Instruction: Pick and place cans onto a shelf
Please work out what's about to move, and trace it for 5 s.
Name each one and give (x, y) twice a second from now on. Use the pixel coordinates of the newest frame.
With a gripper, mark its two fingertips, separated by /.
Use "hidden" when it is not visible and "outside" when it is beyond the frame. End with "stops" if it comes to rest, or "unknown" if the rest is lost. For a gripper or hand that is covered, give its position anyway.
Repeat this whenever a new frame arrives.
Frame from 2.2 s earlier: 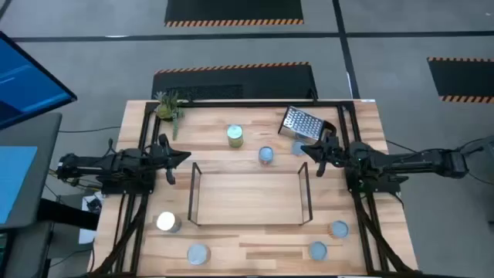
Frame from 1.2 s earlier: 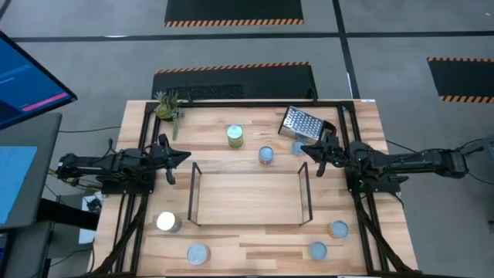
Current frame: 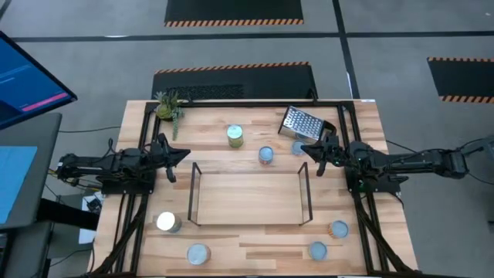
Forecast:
robot's left gripper: (191, 151)/(191, 151) (190, 149)/(190, 149) (185, 142)/(185, 142) (203, 155)/(203, 155) (194, 121)/(194, 121) (189, 106)/(189, 106) (205, 103)/(205, 103) (228, 108)/(228, 108) (235, 128)/(235, 133) (234, 131)/(234, 140) (237, 135)/(237, 143)
robot's right gripper: (300, 146)/(301, 145) (302, 140)/(303, 139) (308, 147)/(308, 146) (303, 159)/(302, 157) (271, 145)/(271, 143) (295, 96)/(296, 94) (299, 86)/(300, 85) (296, 91)/(297, 89) (294, 98)/(295, 97) stops

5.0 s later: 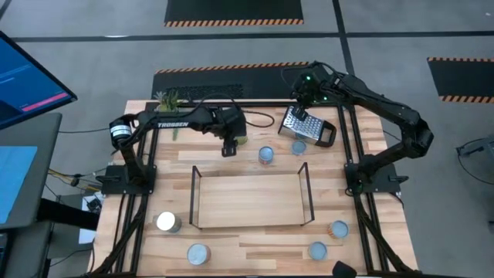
green can: (239, 135) (237, 133) (237, 136) hidden hidden hidden hidden hidden (215, 188) (212, 187) (211, 186)
robot's left gripper: (237, 135)/(237, 143) (237, 134)/(237, 134) (231, 142)/(231, 142) (225, 179)/(225, 179) (221, 190)/(221, 190) (220, 191)/(220, 191) (218, 193)/(218, 193) (219, 184)/(220, 189) (240, 178)/(240, 182) (229, 180)/(229, 185) (225, 180)/(225, 184)

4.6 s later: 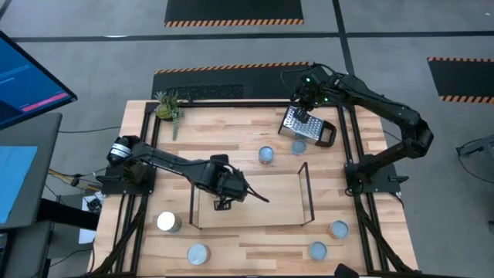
blue and cream can: (169, 222) (169, 222) (169, 222) (169, 222) (169, 222) (169, 222) (167, 218) (164, 210) (173, 212) (168, 224) (171, 229)
robot's left gripper: (227, 180)/(227, 184) (225, 180)/(225, 184) (218, 179)/(219, 184) (178, 208)/(180, 212) (167, 227)/(169, 230) (167, 225)/(169, 230) (168, 225)/(170, 229) (163, 217)/(163, 217) (170, 213)/(170, 213) (165, 224)/(165, 224) (166, 228)/(166, 228)

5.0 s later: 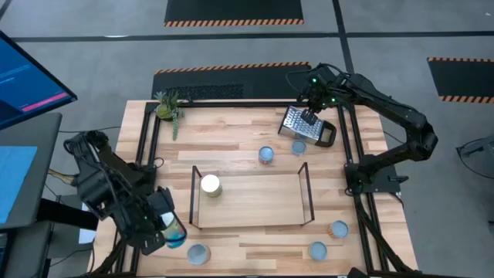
blue and cream can: (171, 229) (201, 204) (224, 190) (222, 197) (219, 203) (217, 210) (215, 211) hidden hidden (213, 211) (209, 209)
robot's left gripper: (166, 228)/(166, 228) (195, 203)/(195, 203) (220, 195)/(220, 195) (225, 207)/(225, 207) (217, 216)/(217, 216) (215, 218)/(215, 218) (214, 219)/(214, 219) (212, 214)/(212, 221) (229, 210)/(230, 216) (229, 215)/(229, 221) (225, 209)/(225, 215)

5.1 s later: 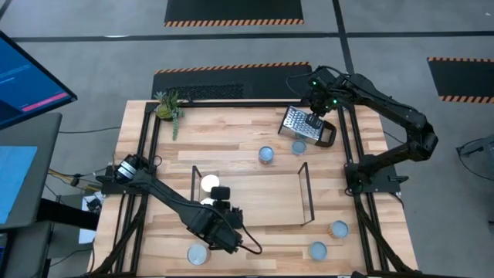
robot's left gripper: (229, 208)/(229, 214) (220, 187)/(220, 193) (195, 170)/(197, 177) (185, 155)/(188, 161) (184, 136)/(189, 141) (198, 182)/(199, 189) (205, 235)/(204, 243) (200, 254)/(200, 261) (199, 258)/(199, 265) (199, 260)/(199, 267) (201, 262)/(201, 269)

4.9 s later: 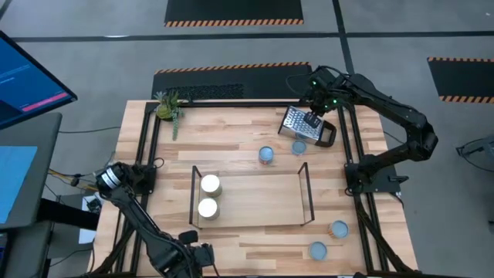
orange can with silver lid: hidden hidden hidden (228, 241) (231, 226) (234, 207) (232, 207) (232, 207) hidden hidden (232, 207)
robot's left gripper: (200, 262)/(201, 269) (202, 260)/(203, 265) (206, 258)/(206, 258) (217, 256)/(217, 256) (234, 231)/(234, 231) (233, 214)/(233, 214) (232, 215)/(232, 215) (232, 213)/(232, 216) (234, 201)/(234, 204) (237, 175)/(236, 177) (236, 168)/(236, 170)

